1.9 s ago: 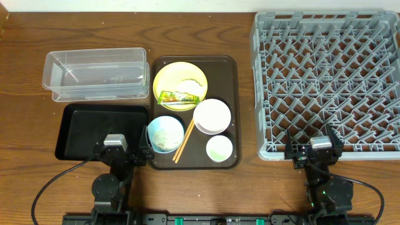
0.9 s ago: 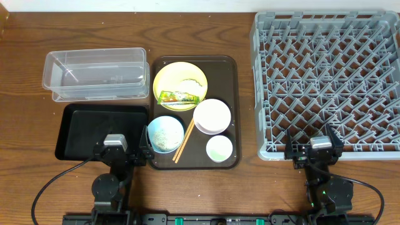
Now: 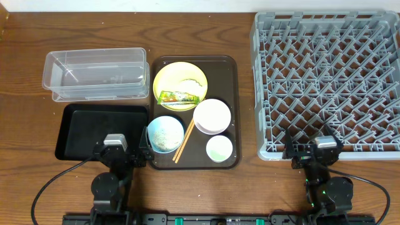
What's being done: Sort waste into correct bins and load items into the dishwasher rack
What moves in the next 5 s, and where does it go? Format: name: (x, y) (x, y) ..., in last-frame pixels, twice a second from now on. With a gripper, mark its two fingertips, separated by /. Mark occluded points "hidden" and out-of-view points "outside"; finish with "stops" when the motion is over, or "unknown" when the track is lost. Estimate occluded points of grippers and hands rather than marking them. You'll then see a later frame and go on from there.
green snack wrapper: (178, 98) (178, 98) (178, 98) (178, 98) (178, 98) (178, 98) (178, 98) (178, 98) (178, 98) (173, 92) (166, 86)
robot's left gripper: (112, 130)/(146, 131) (115, 133)/(147, 132) (117, 127)/(150, 124) (129, 120)/(160, 117) (149, 84)/(178, 79) (181, 105)/(202, 91) (186, 106)/(201, 90) (185, 103)/(197, 91) (185, 101)/(191, 95) (186, 102)/(187, 101) (174, 77)/(175, 76)
robot's right gripper: (288, 129)/(323, 126) (293, 127)/(329, 126) (288, 110)/(323, 108) (281, 113)/(314, 110) (280, 113)/(314, 111) (280, 115)/(314, 112) (281, 116)/(313, 114) stops

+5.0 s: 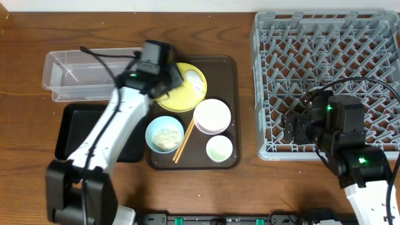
green snack wrapper: (166, 86) (158, 66) (161, 68) (161, 68) hidden hidden (162, 68) hidden hidden hidden (114, 77)
robot's left gripper: (174, 77)/(175, 76) (110, 58)/(111, 57) (132, 62)/(146, 54) (159, 69)/(176, 68) (157, 61)/(175, 65) (163, 71)/(179, 77) (158, 72)/(174, 78) (166, 79)/(166, 79) (160, 62)/(161, 62) (115, 58)/(116, 57) (104, 65)/(115, 60)

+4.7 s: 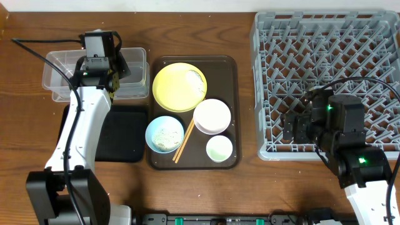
crumpled white napkin: (195, 82) (195, 82) (195, 82) (195, 83) (194, 84) (185, 84) (133, 71) hidden (124, 69) stops
robot's left gripper: (108, 62)/(109, 61) (114, 62)/(126, 57) (170, 64)/(190, 65) (180, 73)/(198, 72) (192, 78)/(198, 78) (186, 77)/(187, 77) (124, 51)/(125, 50) (116, 66)/(132, 59) (168, 111)/(188, 110) (179, 127)/(186, 127) (184, 129)/(185, 129)

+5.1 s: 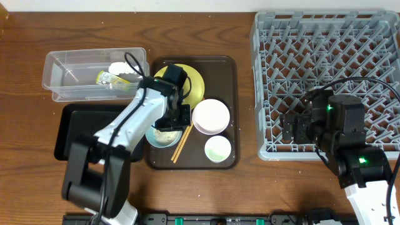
light blue bowl: (163, 130) (143, 119) (133, 114) (124, 110) (117, 106) (115, 104) (113, 103) (123, 106) (147, 118) (161, 131) (165, 132)
pile of rice: (165, 133) (144, 123) (134, 126) (125, 128) (119, 130) stops
robot's left gripper: (184, 128)/(185, 128) (153, 109)/(154, 109) (128, 105)/(129, 105) (111, 99)/(111, 99) (106, 100)/(106, 99) (105, 98)/(104, 98) (103, 96)/(103, 96) (111, 97)/(111, 97) (166, 117)/(167, 117) (178, 132)/(183, 133) (181, 118)/(198, 121)

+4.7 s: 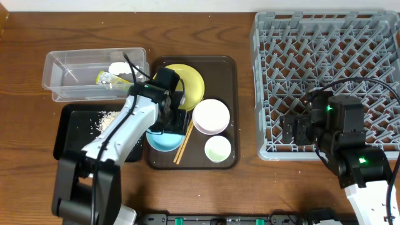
pale green cup: (218, 149) (218, 149) (218, 149) (213, 135) (203, 91) (213, 86) (223, 90) (227, 84) (231, 79) (259, 46) (317, 84)
robot's left gripper: (172, 128)/(189, 130) (190, 125)/(206, 129) (199, 144)/(214, 150) (207, 147)/(207, 147) (187, 85)/(187, 85) (215, 98)/(215, 98) (216, 99)/(216, 99) (215, 100)/(216, 98) (190, 104)/(201, 99) (155, 100)/(171, 97) (152, 102)/(169, 99)
robot's right gripper: (281, 118)/(313, 116) (282, 118)/(314, 116) (282, 120)/(314, 118) (281, 120)/(315, 118) (261, 110)/(289, 104) (227, 111)/(239, 93) (225, 109)/(228, 89) (226, 107)/(227, 92) (231, 91)/(237, 81) (262, 52)/(277, 48) (320, 87)/(339, 90)

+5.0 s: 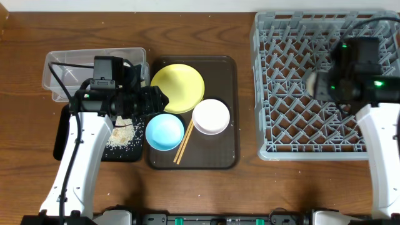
pale green cup: (317, 84) (326, 105) (331, 117) (331, 118) (331, 118) (331, 118) (331, 118) (331, 118) (331, 118) hidden hidden
pale pink bowl: (211, 116) (211, 116) (211, 116) (211, 116) (211, 116) (216, 105) (239, 50) (266, 22) (284, 13) (281, 25) (282, 24)
robot's left gripper: (152, 102)/(169, 99) (152, 102)/(169, 99) (152, 102)/(169, 99) (148, 107)/(168, 103) (137, 115)/(159, 110) (134, 116)/(156, 111) stops
robot's right gripper: (320, 87)/(339, 90) (333, 106)/(352, 111) (319, 107)/(351, 116) (292, 82)/(319, 87) (228, 97)/(246, 89) (228, 114)/(228, 114) (259, 42)/(259, 42) outside (307, 14)/(307, 14) (303, 22)/(303, 22) (307, 20)/(307, 20)

